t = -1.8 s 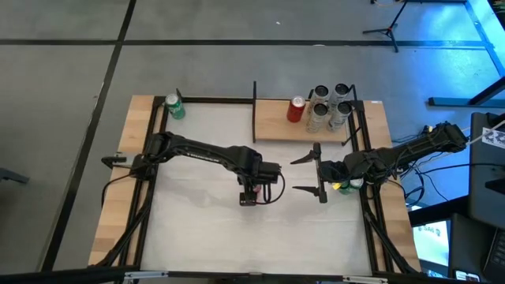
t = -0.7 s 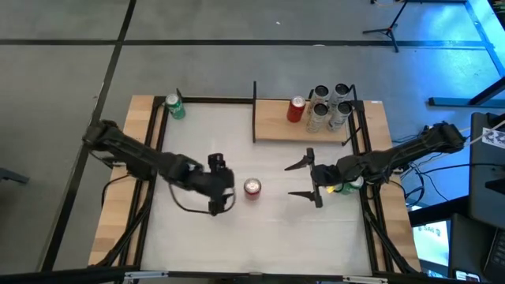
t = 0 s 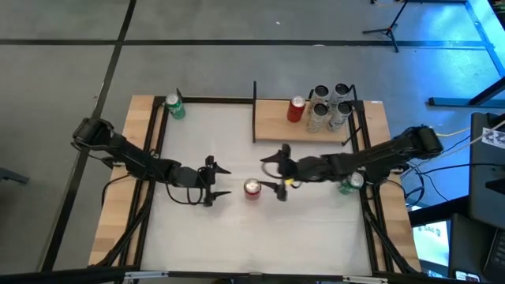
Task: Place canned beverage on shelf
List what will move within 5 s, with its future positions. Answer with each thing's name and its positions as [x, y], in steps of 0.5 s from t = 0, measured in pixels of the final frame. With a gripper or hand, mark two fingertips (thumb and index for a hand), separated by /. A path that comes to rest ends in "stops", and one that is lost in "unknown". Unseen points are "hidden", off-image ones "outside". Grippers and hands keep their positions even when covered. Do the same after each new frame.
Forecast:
red soda can: [252, 189] [252, 189] [252, 189] [259, 181] [275, 160] [288, 142] [290, 135] [292, 128] [292, 125] stops
robot's right gripper: [259, 181]/[262, 161] [247, 192]/[250, 173] [248, 195]/[251, 178] [249, 194]/[251, 179] [267, 175]/[270, 159] [285, 144]/[290, 129] [288, 133]/[293, 120] [289, 128]/[295, 115] [288, 128]/[293, 115] [288, 129]/[294, 115] [289, 126]/[296, 110]

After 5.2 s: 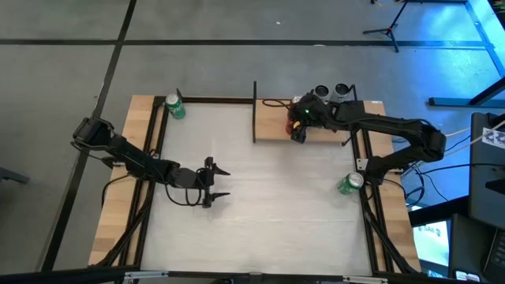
green soda can: [350, 183] [350, 183] [350, 183] [350, 183] [349, 184] [348, 185] [344, 188] [334, 192] [323, 191] [313, 183] [304, 175]
robot's right gripper: [288, 126]/[295, 110] [307, 160]/[313, 143] [330, 181]/[339, 164] [346, 181]/[359, 168] [348, 184]/[360, 171] [345, 188]/[356, 175] [346, 187]/[355, 178] [331, 187]/[341, 180] [319, 187]/[327, 180] [313, 187]/[320, 179] [298, 173]/[306, 164]

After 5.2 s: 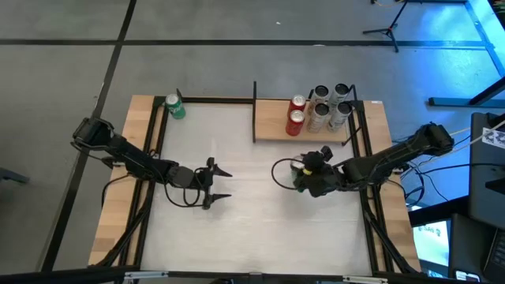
green soda can: [300, 172] [285, 165] [281, 166] [280, 166] [280, 166] [280, 166] [279, 166] [278, 166] [278, 166] [276, 165] [274, 168]
robot's left gripper: [233, 177]/[232, 195] [233, 177]/[232, 195] [233, 177]/[232, 195] [236, 176]/[236, 194] [264, 176]/[266, 193] [268, 162]/[274, 177] [266, 157]/[273, 171] [258, 155]/[266, 168] [271, 176]/[272, 193] [270, 165]/[275, 180] [266, 164]/[272, 179]
robot's right gripper: [292, 165]/[301, 156] [278, 161]/[287, 154] [272, 163]/[283, 152] [291, 167]/[301, 156] [301, 162]/[312, 153] [293, 161]/[302, 151] [287, 169]/[295, 158] [284, 179]/[289, 166] [289, 158]/[298, 147] [284, 158]/[293, 146] [282, 166]/[289, 154]

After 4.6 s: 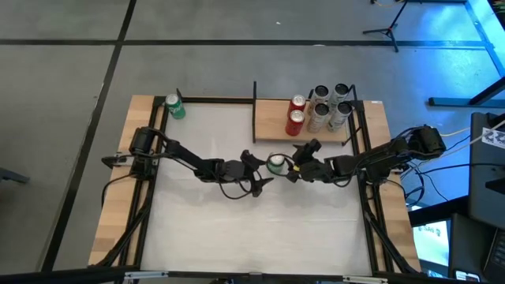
green soda can: [276, 165] [273, 169] [272, 168] [272, 168] [272, 168] [272, 168] [273, 168] [273, 150] [273, 118] [273, 106] [275, 108]
human hand: outside outside outside outside outside outside outside outside [246, 280]/[245, 269] [250, 272]/[248, 261] [253, 267]/[250, 256]
robot's left gripper: [269, 163]/[274, 178] [265, 166]/[270, 181] [263, 158]/[265, 176] [271, 150]/[273, 167] [277, 154]/[278, 171] [277, 156]/[278, 173] [276, 160]/[277, 173] [282, 144]/[282, 160] [275, 101]/[276, 116] [277, 94]/[278, 107] [278, 97]/[280, 109]
robot's right gripper: [284, 159]/[292, 147] [283, 165]/[290, 153] [286, 163]/[294, 150] [291, 154]/[299, 140] [290, 157]/[297, 143] [288, 159]/[295, 145] [288, 159]/[295, 145] [287, 158]/[294, 143] [289, 159]/[295, 144] [291, 153]/[299, 138] [292, 153]/[299, 138]

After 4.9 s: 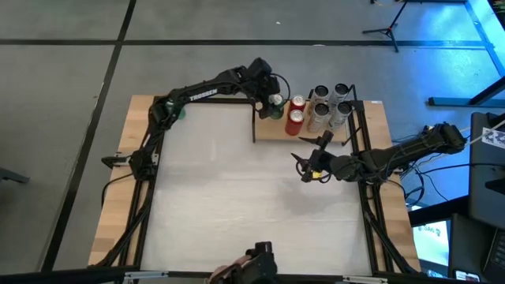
human hand: [252, 267]/[250, 256] [254, 265]/[251, 255] [256, 259]/[251, 251] [253, 259]/[250, 251] [236, 265]/[233, 255] [217, 272]/[212, 260] [197, 279]/[191, 265] outside outside outside outside
robot's left gripper: [279, 96]/[280, 108] [279, 99]/[280, 111] [277, 97]/[279, 110] [277, 97]/[279, 112] [277, 97]/[280, 113] [277, 87]/[281, 105] [242, 73]/[251, 90] [193, 74]/[208, 87] [172, 86]/[190, 96] [165, 89]/[184, 97] [165, 93]/[184, 99]

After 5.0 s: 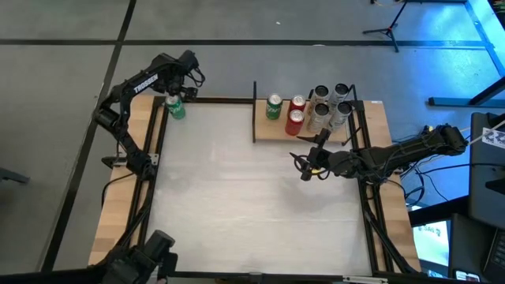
green soda can: [175, 106] [175, 106] [176, 107] [178, 108] [186, 111] [204, 123] [220, 138] [235, 148] [253, 145] [271, 137] [271, 128]
robot's left gripper: [165, 93]/[184, 99] [165, 95]/[183, 100] [168, 98]/[186, 103] [171, 99]/[187, 106] [180, 102]/[190, 109] [201, 111]/[208, 122] [219, 129]/[223, 142] [231, 138]/[235, 151] [249, 134]/[251, 150] [267, 122]/[268, 137] [270, 111]/[272, 126]

